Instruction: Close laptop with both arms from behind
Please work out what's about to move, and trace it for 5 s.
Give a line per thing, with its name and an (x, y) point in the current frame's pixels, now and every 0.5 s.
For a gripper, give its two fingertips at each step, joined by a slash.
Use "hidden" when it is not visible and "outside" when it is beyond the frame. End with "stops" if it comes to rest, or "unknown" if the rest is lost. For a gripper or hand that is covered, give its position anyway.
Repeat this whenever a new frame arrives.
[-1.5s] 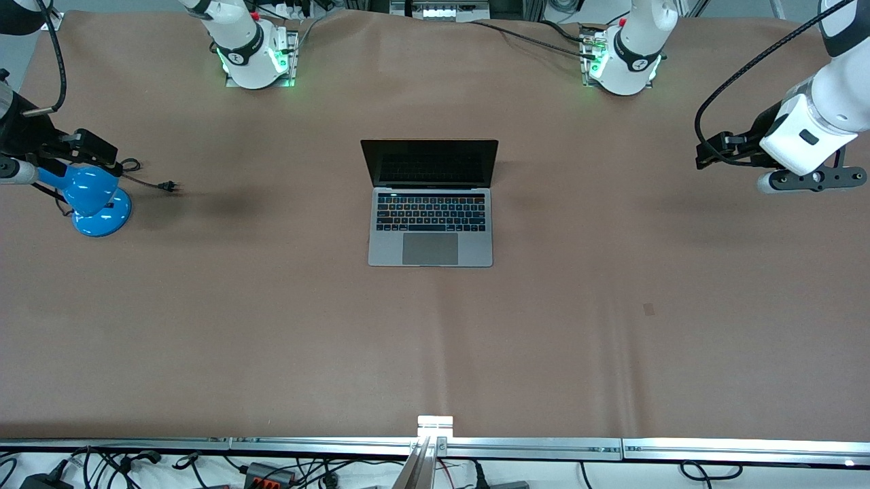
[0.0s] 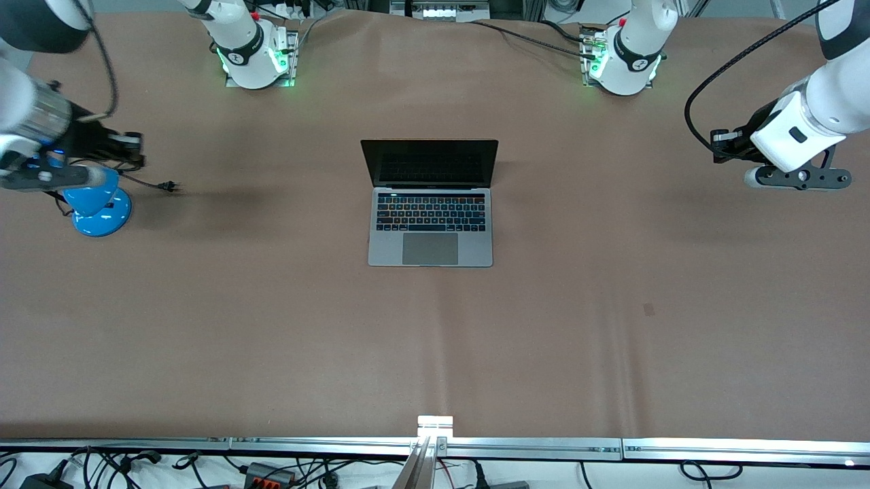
silver laptop: (430, 202) (430, 202) (430, 202) (430, 205) (430, 209) (431, 213) (431, 219) (431, 224) stops
robot's left gripper: (717, 158)/(717, 158) (618, 152)/(619, 152) (549, 122)/(549, 122) (506, 115)/(506, 115) (491, 138)/(491, 138) (475, 157)/(475, 157) (477, 191)/(477, 191) (479, 213)/(480, 213) (478, 221)/(478, 221) (479, 227)/(479, 227) (518, 231)/(519, 231)
robot's right gripper: (144, 161)/(145, 161) (226, 149)/(227, 149) (313, 121)/(313, 121) (361, 113)/(362, 113) (376, 138)/(376, 138) (382, 159)/(383, 158) (377, 191)/(377, 191) (380, 227)/(380, 227) (386, 242)/(386, 242) (381, 252)/(381, 252) (321, 261)/(321, 261)

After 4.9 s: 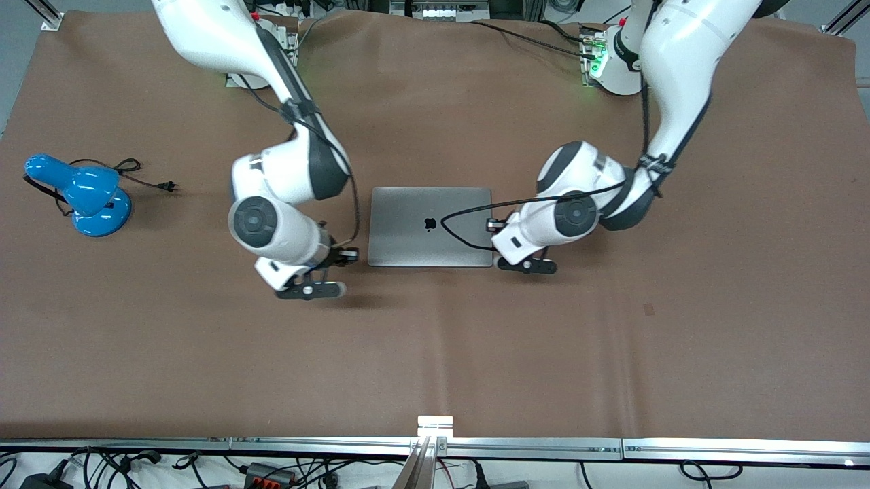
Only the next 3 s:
robot's left gripper: (504, 231)/(504, 231) (582, 224)/(582, 224) (677, 197)/(692, 199) (712, 184)/(762, 189) (710, 175)/(762, 175) stops
robot's right gripper: (338, 262)/(338, 262) (250, 244)/(250, 244) (185, 243)/(203, 242) (93, 249)/(145, 249) (51, 236)/(106, 236) (64, 208)/(117, 209) (72, 177)/(124, 178)

